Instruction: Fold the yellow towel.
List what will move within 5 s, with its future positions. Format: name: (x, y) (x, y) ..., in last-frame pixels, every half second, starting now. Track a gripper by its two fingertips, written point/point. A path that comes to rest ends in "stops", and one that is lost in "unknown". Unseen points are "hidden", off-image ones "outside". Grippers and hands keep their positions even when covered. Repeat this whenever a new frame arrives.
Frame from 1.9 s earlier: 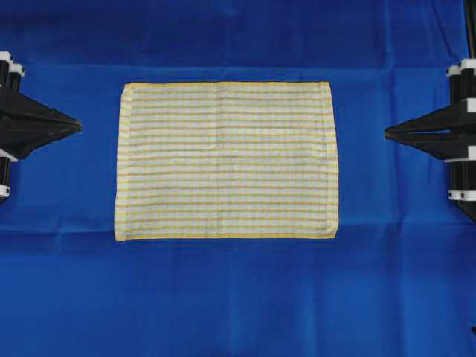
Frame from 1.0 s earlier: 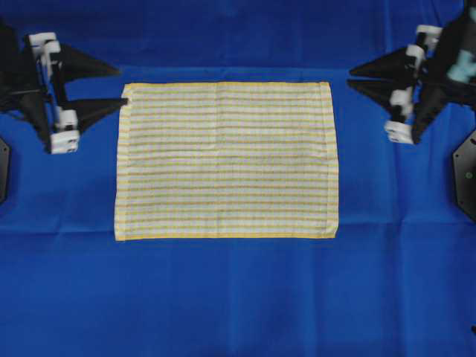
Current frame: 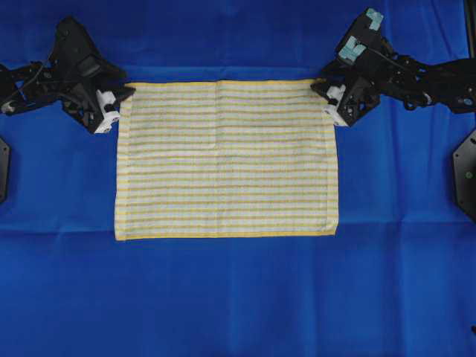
yellow striped towel: (227, 159) (227, 156) (227, 154) (227, 154) (227, 172) (227, 184) (227, 192) stops
robot's left gripper: (126, 73)/(136, 90) (132, 82)/(134, 85) (132, 71)/(134, 75) (128, 73)/(130, 77) (129, 130)/(130, 135) (123, 178)/(123, 182) (122, 199)/(122, 203) (127, 204)/(127, 209) (129, 185)/(127, 229) (130, 137)/(137, 177) (130, 135)/(138, 171)
robot's right gripper: (315, 90)/(331, 71) (319, 86)/(323, 81) (322, 78)/(326, 73) (323, 81)/(327, 76) (325, 122)/(328, 116) (327, 176)/(329, 169) (329, 194)/(331, 187) (330, 205)/(331, 196) (327, 219)/(332, 182) (325, 173)/(338, 140) (325, 173)/(339, 142)

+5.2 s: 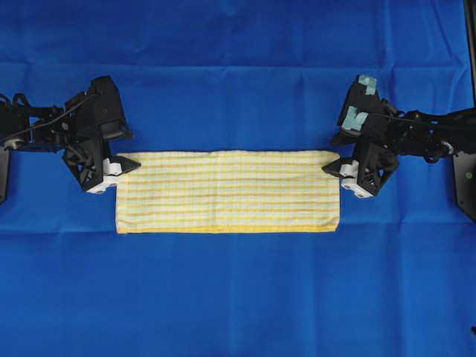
yellow striped towel: (227, 192) (228, 189) (228, 170) (229, 151) (235, 131) (231, 125) (257, 116) (279, 119) (282, 120) (267, 126) (247, 135)
robot's left gripper: (130, 134)/(139, 168) (130, 152)/(131, 156) (126, 145)/(127, 149) (141, 118)/(141, 123) (149, 151)/(149, 156) (176, 196)/(176, 201) (245, 209)/(245, 215) (297, 223)/(296, 228) (305, 224)/(305, 230) (279, 224)/(279, 230) (238, 220)/(238, 225)
robot's right gripper: (325, 170)/(339, 139) (330, 156)/(337, 143) (329, 144)/(332, 139) (338, 123)/(340, 117) (323, 83)/(326, 77) (296, 32)/(300, 28) (290, 12)/(294, 7) (283, 0)/outside outside (258, 15)/(262, 10) (221, 28)/(225, 24)

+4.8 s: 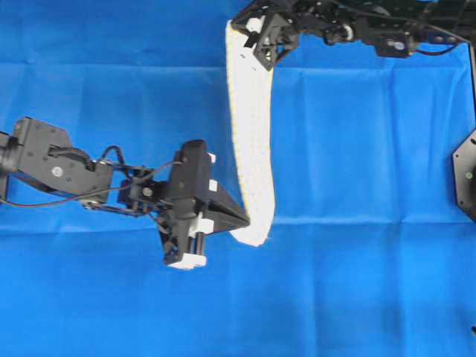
yellow striped towel: (251, 132) (240, 140) (234, 142) (231, 145) (231, 145) (231, 145) (231, 145) (231, 145) (230, 143) stops
robot's left gripper: (254, 222)/(253, 228) (233, 219)/(233, 224) (223, 203)/(223, 220) (203, 178)/(204, 223) (184, 104)/(191, 149) (185, 67)/(197, 110) (186, 23)/(206, 57) (196, 19)/(217, 50) (201, 35)/(212, 50) (212, 41)/(215, 45) (209, 35)/(212, 39)
robot's right gripper: (232, 22)/(236, 17) (214, 37)/(218, 32) (213, 38)/(216, 33) (205, 57)/(225, 26) (252, 53)/(273, 20) (271, 58)/(293, 26) (267, 45)/(293, 21) (254, 52)/(281, 31) (255, 56)/(279, 40) (261, 51)/(266, 48) (260, 44)/(264, 40)

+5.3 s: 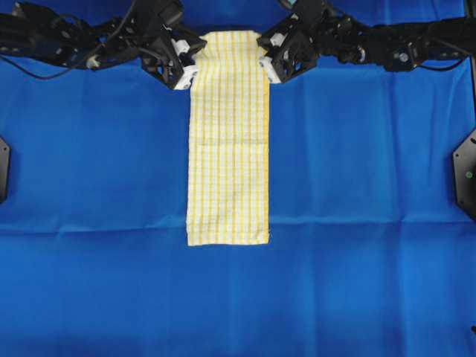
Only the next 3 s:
yellow striped towel: (229, 139) (229, 155) (228, 174) (228, 184) (228, 187) (229, 190) (229, 192)
robot's left gripper: (207, 37)/(210, 42) (207, 79)/(209, 85) (206, 146)/(207, 152) (202, 207)/(202, 213) (204, 222)/(204, 228) (203, 202)/(203, 237) (187, 189)/(186, 225)
robot's right gripper: (260, 41)/(265, 37) (261, 78)/(265, 73) (257, 134)/(261, 129) (258, 188)/(261, 182) (259, 204)/(261, 197) (257, 211)/(263, 192) (255, 218)/(264, 177)

